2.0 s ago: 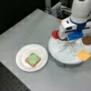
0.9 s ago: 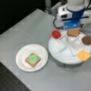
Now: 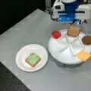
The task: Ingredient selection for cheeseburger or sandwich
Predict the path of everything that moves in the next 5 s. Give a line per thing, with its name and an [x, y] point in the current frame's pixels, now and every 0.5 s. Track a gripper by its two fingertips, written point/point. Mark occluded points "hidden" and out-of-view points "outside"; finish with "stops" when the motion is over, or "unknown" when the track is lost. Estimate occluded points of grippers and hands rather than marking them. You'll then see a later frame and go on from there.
gripper: [66, 23]/[80, 23] [60, 23]/[73, 22] [50, 26]/[63, 23] [48, 27]/[60, 24] [48, 27]/[59, 24] [48, 28]/[58, 24] [47, 30]/[57, 26] [46, 31]/[56, 27] [46, 31]/[54, 27] [47, 31]/[54, 27] [49, 32]/[55, 28]

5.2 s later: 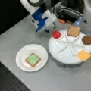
red tomato slice: [56, 35] [56, 35] [56, 35] [57, 35] [57, 35] [57, 35] [57, 35] [57, 34] [58, 34] [58, 33] [60, 29]
gripper: [49, 32]/[56, 29] [52, 34]/[58, 30] [53, 34]/[59, 31] [54, 33]/[59, 29] [54, 34]/[60, 30] [54, 34]/[60, 30] [54, 34]/[60, 30] [56, 33]/[58, 32] [57, 34]/[58, 34] [58, 33]/[58, 33] [59, 29]/[60, 28]

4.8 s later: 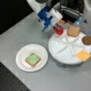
red tomato slice: [59, 30] [61, 27] [60, 28] [57, 33] [48, 41] [38, 44] [33, 48] [30, 53] [29, 56] [29, 57] [29, 58]
gripper: [59, 31]/[59, 31] [61, 27]/[61, 27] [60, 28]/[60, 28] [57, 33]/[57, 33] [48, 41]/[49, 41] [37, 43]/[37, 43] [32, 48]/[32, 48] [30, 53]/[30, 53] [29, 56]/[29, 56] [29, 57]/[29, 57] [29, 58]/[30, 58]

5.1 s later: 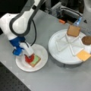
red tomato slice: [30, 58] [30, 58] [32, 58] [34, 61] [37, 62] [39, 60] stops
green lettuce leaf: [33, 59] [33, 59] [33, 59] [32, 59] [31, 58] [31, 55] [30, 53] stops
gripper: [29, 58]/[30, 58] [30, 58]/[30, 58] [31, 58]/[31, 58] [31, 57]/[33, 58] [29, 57]/[35, 58] [30, 55]/[35, 57] [31, 54]/[36, 56] [32, 52]/[37, 53] [35, 47]/[41, 49] [42, 43]/[51, 46] [53, 33]/[62, 37]

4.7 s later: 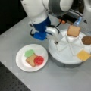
gripper: [46, 40]/[56, 43] [58, 29]/[68, 34] [65, 29]/[76, 35] [66, 35]/[76, 42] [66, 37]/[76, 44] [68, 38]/[77, 46] [67, 38]/[76, 45] [67, 36]/[76, 43] [66, 38]/[76, 45] stops

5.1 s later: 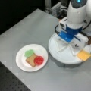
bread slice: hidden hidden hidden hidden hidden hidden hidden hidden hidden [61, 31] [57, 33]
brown burger patty: [87, 40] [87, 40] [87, 40] [87, 40] [87, 40] [87, 40] [87, 40] [85, 38] hidden hidden hidden
yellow cheese slice: [84, 55] [84, 55] [84, 55] [84, 55] [84, 55] [84, 55] [84, 55] [86, 53] [88, 49] [88, 46] [87, 42]
gripper: [66, 38]/[76, 46] [67, 37]/[77, 44] [67, 39]/[76, 46] [66, 39]/[76, 46] [66, 40]/[75, 47] [65, 41]/[75, 48] [65, 41]/[75, 48] [64, 42]/[76, 47] [64, 43]/[76, 46] [64, 44]/[76, 44] [64, 45]/[76, 42]

